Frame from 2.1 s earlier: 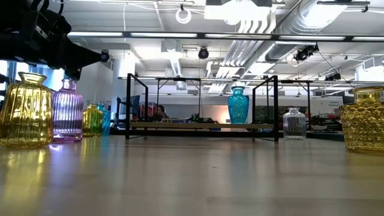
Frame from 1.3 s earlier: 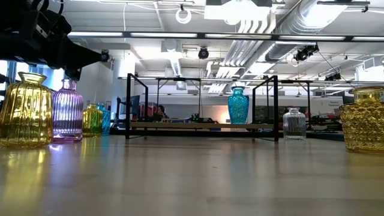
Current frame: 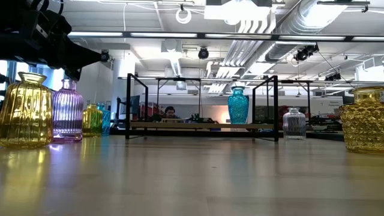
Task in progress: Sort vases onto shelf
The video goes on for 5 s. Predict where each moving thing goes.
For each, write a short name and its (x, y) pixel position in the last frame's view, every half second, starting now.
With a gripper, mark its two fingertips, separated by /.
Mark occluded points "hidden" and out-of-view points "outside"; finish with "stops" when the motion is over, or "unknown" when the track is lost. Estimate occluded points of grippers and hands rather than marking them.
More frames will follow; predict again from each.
teal tapered square vase: hidden hidden hidden (334, 119) (275, 120) (258, 121) (247, 112) (242, 97) (245, 108) stops
robot's right gripper: outside outside outside (333, 83)/(327, 86) (270, 97)/(269, 98) (254, 100)/(254, 101) (250, 99)/(249, 99) (242, 80)/(242, 80) (244, 95)/(244, 95) stops

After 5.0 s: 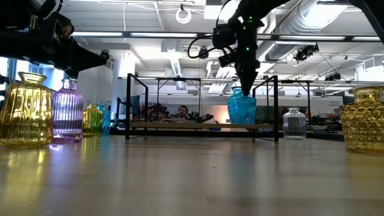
robot's right gripper: (245, 96)/(244, 95) (232, 75)/(232, 76) (246, 98)/(246, 98) (247, 109)/(247, 109) (244, 109)/(244, 109) (232, 80)/(232, 80) (239, 80)/(239, 80) (238, 88)/(240, 88) (236, 92)/(238, 91) stops

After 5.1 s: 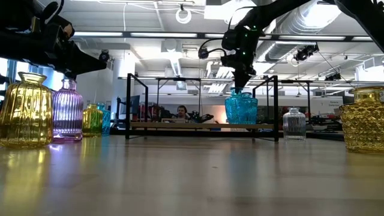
robot's right gripper: (236, 93)/(237, 93) (240, 94)/(241, 94) (243, 94)/(244, 94) stops

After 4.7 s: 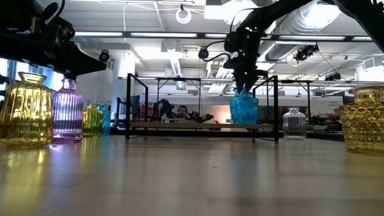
robot's left gripper: (106, 68)/(106, 68) (106, 68)/(106, 68) (106, 68)/(106, 68) (106, 68)/(106, 68) (106, 68)/(106, 68) (106, 68)/(106, 68) (106, 68)/(106, 68) (105, 69)/(105, 69) (105, 69)/(105, 69) (105, 69)/(105, 69) (106, 59)/(106, 59)
robot's right gripper: (238, 94)/(244, 94) (239, 94)/(244, 94) (239, 94)/(245, 94) (240, 93)/(245, 93) (239, 93)/(245, 94) (233, 83)/(239, 85) (231, 66)/(233, 67) (241, 85)/(241, 85) (249, 102)/(249, 102) (247, 102)/(247, 102) (223, 88)/(223, 88)

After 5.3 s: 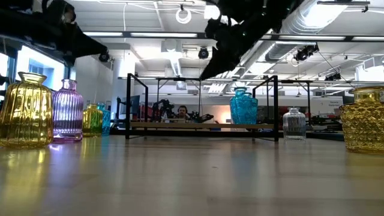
teal cylindrical textured vase: (101, 119) (101, 119) (101, 119) (100, 119) (100, 119) (99, 114) (98, 90) (116, 61) (140, 53) (184, 81) (210, 107)
robot's left gripper: (108, 51)/(108, 51) (113, 64)/(113, 64) (104, 90)/(106, 90) (100, 98)/(104, 99) (101, 105)/(105, 106) (99, 108)/(99, 108) (98, 78)/(98, 79) (113, 43)/(113, 43) (137, 30)/(137, 30) (184, 60)/(184, 60) (206, 96)/(206, 96)
robot's right gripper: (199, 78)/(199, 78) (195, 73)/(195, 73) (196, 75)/(196, 75) (196, 74)/(196, 74) (196, 74)/(196, 74) (196, 74)/(196, 74) (196, 75)/(196, 75) (218, 60)/(218, 60) (231, 52)/(231, 52) (247, 69)/(247, 69) (250, 60)/(250, 60)

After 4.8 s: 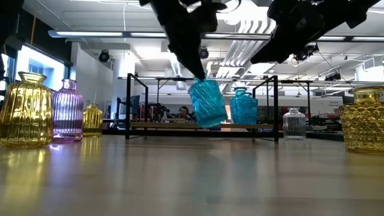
teal cylindrical textured vase: (208, 102) (213, 113) (214, 118) (211, 119) (209, 120) (209, 120) (209, 120) (213, 106) (233, 99) (239, 95) (235, 94)
robot's left gripper: (202, 82)/(202, 82) (210, 97)/(210, 97) (210, 97)/(211, 96) (211, 87)/(212, 86) (213, 48)/(213, 47) (173, 28)/(173, 28) (163, 38)/(163, 38) stops
robot's right gripper: (252, 61)/(252, 61) (247, 56)/(247, 56) (248, 56)/(248, 56) (248, 57)/(248, 57) (237, 64)/(238, 70) (205, 81)/(211, 88) (198, 96)/(206, 99) (207, 83)/(210, 85) (232, 80)/(236, 81) (236, 84)/(239, 84) (228, 77)/(232, 78)

